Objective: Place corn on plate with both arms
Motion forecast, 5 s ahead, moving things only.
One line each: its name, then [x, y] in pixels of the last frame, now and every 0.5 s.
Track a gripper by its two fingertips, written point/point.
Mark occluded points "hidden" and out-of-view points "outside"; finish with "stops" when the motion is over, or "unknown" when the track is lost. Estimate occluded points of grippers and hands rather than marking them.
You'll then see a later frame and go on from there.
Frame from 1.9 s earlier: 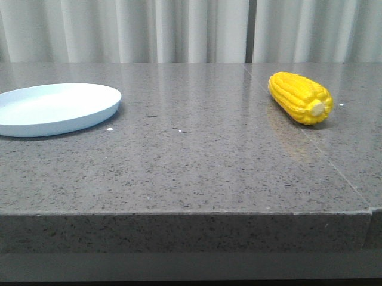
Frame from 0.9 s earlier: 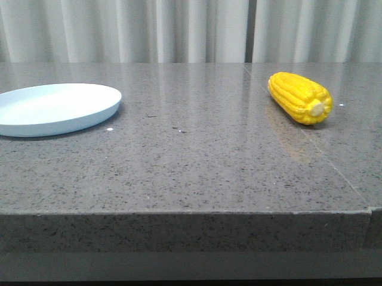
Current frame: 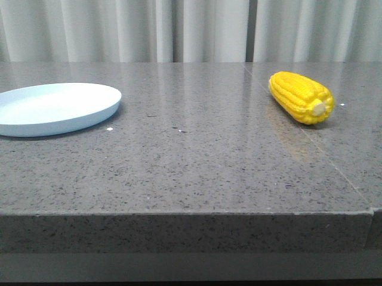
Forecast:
light blue plate: [49, 110] [49, 110] [49, 110] [49, 110] [49, 110] [49, 110] [49, 110] [49, 110] [50, 110] [80, 98] [138, 73]
left gripper: outside outside outside outside outside outside [14, 67]/[0, 70] [28, 105]/[0, 108] [9, 113]/[0, 116] [28, 87]/[19, 86] [82, 62]/[70, 61]

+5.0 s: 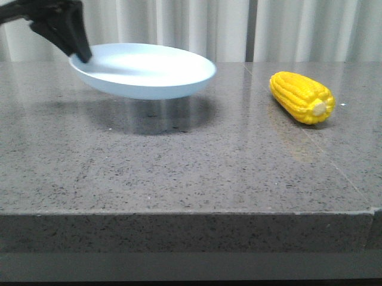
light blue plate: [143, 71] [175, 108] [177, 112] stops
yellow corn cob: [301, 98] [301, 98] [301, 98] [301, 98] [301, 98] [301, 98] [301, 98] [301, 97] [300, 95] [275, 33] [191, 72]
left gripper: [87, 61]/[75, 60] [119, 98]/[108, 96] [91, 49]/[72, 51] outside outside outside outside outside outside outside outside
right gripper: outside outside outside outside outside outside outside [284, 75]/[335, 86] [284, 90]/[315, 88] [259, 23]/[293, 23] [175, 64]/[209, 65]

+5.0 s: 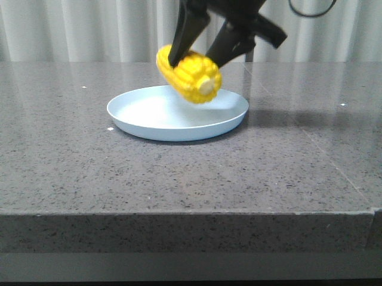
yellow corn cob: [189, 73] [189, 85] [188, 97] stops
right gripper: [173, 65]/[207, 66] [177, 36]/[214, 41] [181, 6]/[221, 16] outside outside outside outside outside outside outside outside

